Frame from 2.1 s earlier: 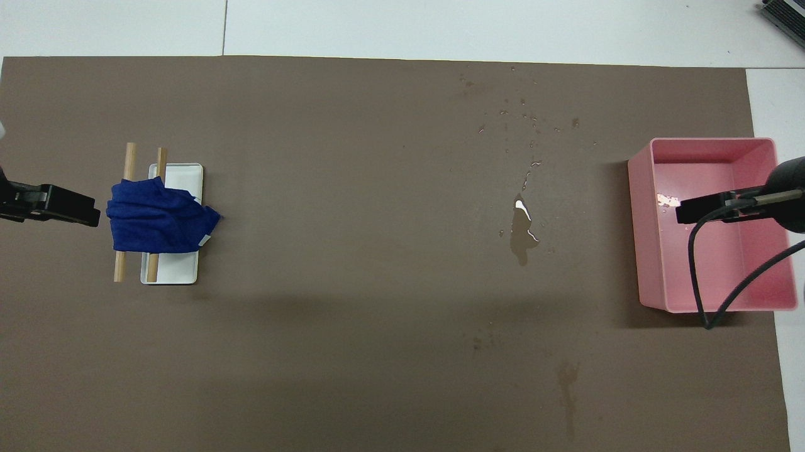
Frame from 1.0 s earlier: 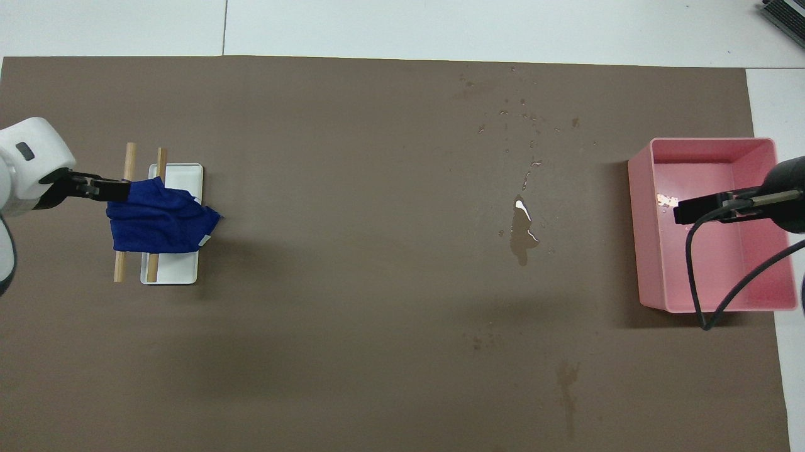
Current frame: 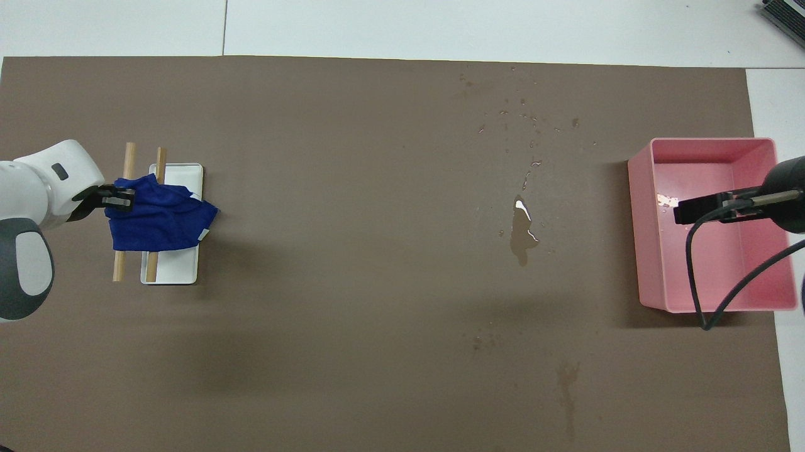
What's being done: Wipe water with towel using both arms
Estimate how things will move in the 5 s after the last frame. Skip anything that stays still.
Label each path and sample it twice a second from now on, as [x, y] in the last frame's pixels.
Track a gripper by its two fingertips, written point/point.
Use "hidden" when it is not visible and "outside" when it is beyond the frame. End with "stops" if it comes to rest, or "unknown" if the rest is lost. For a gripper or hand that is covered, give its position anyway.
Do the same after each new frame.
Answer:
blue towel: [156, 215] [154, 213] [202, 206] [275, 197] [339, 183] [419, 166] [439, 174] [459, 181] [455, 183] [458, 197] [506, 236]
robot's left gripper: [128, 191]/[112, 188] [121, 190]/[114, 188] [164, 191]/[158, 196] [256, 162]/[256, 171] [335, 145]/[338, 154] [389, 141]/[392, 151] [444, 173]/[447, 182] [443, 172]/[446, 182] [443, 177]/[447, 187] [430, 163]/[441, 205] [351, 132]/[340, 194]
robot's right gripper: [747, 208]/[680, 216] [746, 208]/[680, 216] [746, 210]/[680, 217] [688, 218]/[629, 205] [561, 201]/[540, 144] [482, 203]/[477, 138] [459, 209]/[454, 146] [456, 205]/[452, 150] [449, 193]/[447, 177] [450, 213]/[445, 200] [517, 244]/[505, 240]

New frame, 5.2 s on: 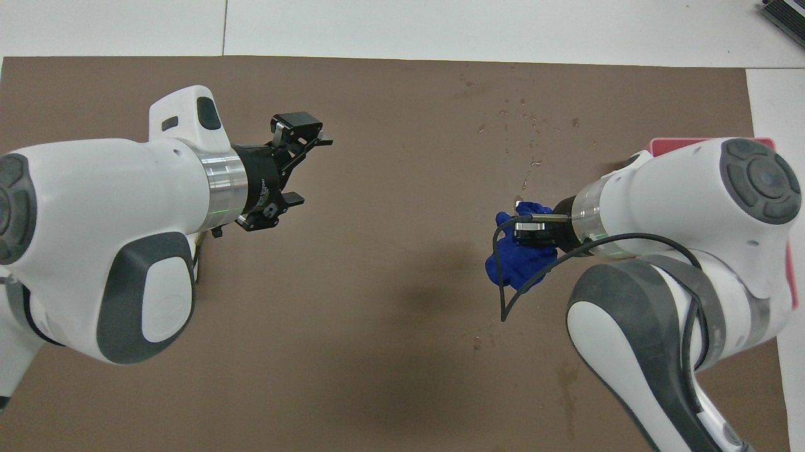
blue towel: [522, 249] [527, 275] [525, 264] [527, 247] [522, 216] [519, 186] [537, 163] [623, 166] [702, 176] [710, 198] [691, 224]
robot's left gripper: [323, 138]/[298, 193] [232, 178]/[174, 196] [111, 205]/[46, 200] [70, 218]/[1, 209] [68, 227]/outside [78, 224]/[6, 212] [87, 217]/[16, 208] [82, 218]/[11, 210] stops
robot's right gripper: [529, 242]/[517, 240] [537, 272]/[526, 272] [531, 262]/[522, 262] [536, 239]/[526, 241] [528, 200]/[519, 201] [524, 175]/[515, 178] [536, 156]/[527, 160] [633, 149]/[621, 154] [767, 168]/[755, 176] [746, 199]/[734, 207] [777, 186]/[730, 215]

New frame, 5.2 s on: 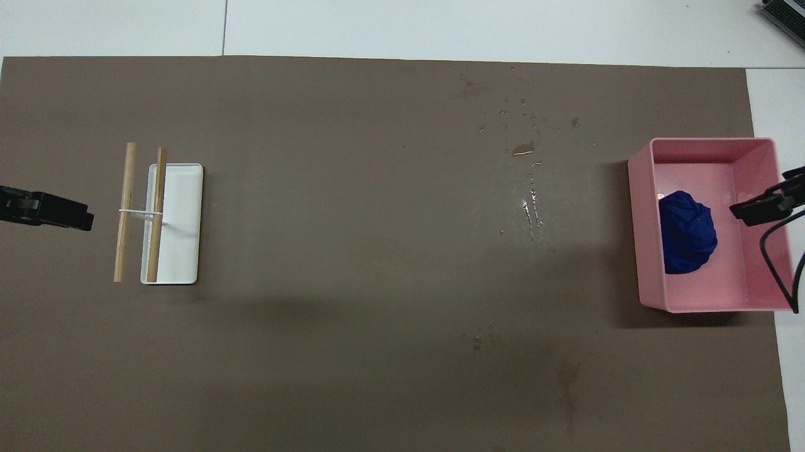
robot's right gripper: [788, 180]/[738, 211] [766, 189]/[706, 218] [749, 223]/[685, 242] [737, 232]/[673, 253] [714, 236]/[651, 260] [702, 236]/[639, 261] [710, 218]/[645, 242] [723, 191]/[659, 211] [716, 197]/[653, 218] [720, 199]/[657, 218] [744, 197]/[678, 216]

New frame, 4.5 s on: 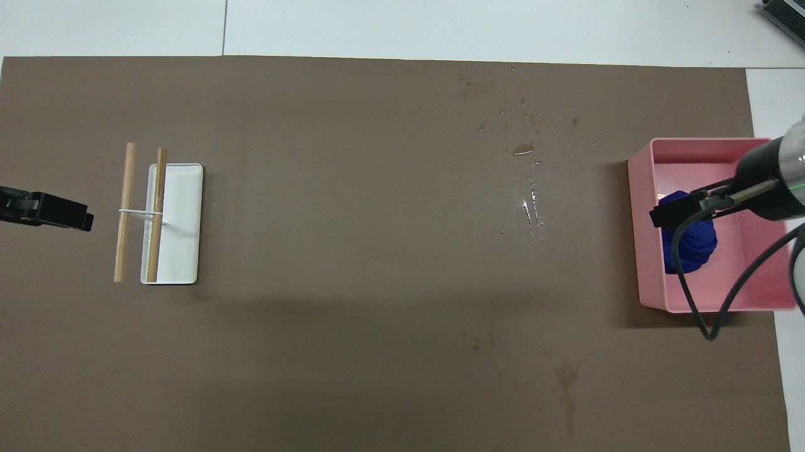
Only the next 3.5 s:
robot's right gripper: [720, 199]/[657, 218] [745, 197]/[679, 216] [755, 198]/[688, 215] stops

